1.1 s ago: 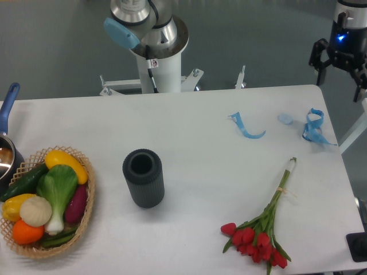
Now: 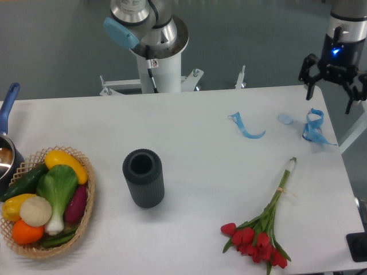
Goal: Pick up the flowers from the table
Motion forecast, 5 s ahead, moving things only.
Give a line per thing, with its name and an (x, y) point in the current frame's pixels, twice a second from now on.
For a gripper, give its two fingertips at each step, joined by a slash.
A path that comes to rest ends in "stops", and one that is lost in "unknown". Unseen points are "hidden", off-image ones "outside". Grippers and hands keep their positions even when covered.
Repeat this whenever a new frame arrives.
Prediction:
red tulip bouquet: (263, 226) (263, 226) (263, 226) (263, 226) (263, 226) (263, 226) (263, 227) (264, 229) (256, 209) (249, 188) (244, 176)
gripper: (347, 111)/(310, 99) (323, 134)/(288, 122) (309, 170)/(275, 158) (294, 198)/(264, 182) (286, 211)/(257, 195) (281, 211)/(262, 201) (273, 208)/(271, 207) (277, 208)/(275, 207) (251, 212)/(249, 211) (244, 175)/(241, 173) (245, 166)/(243, 164)

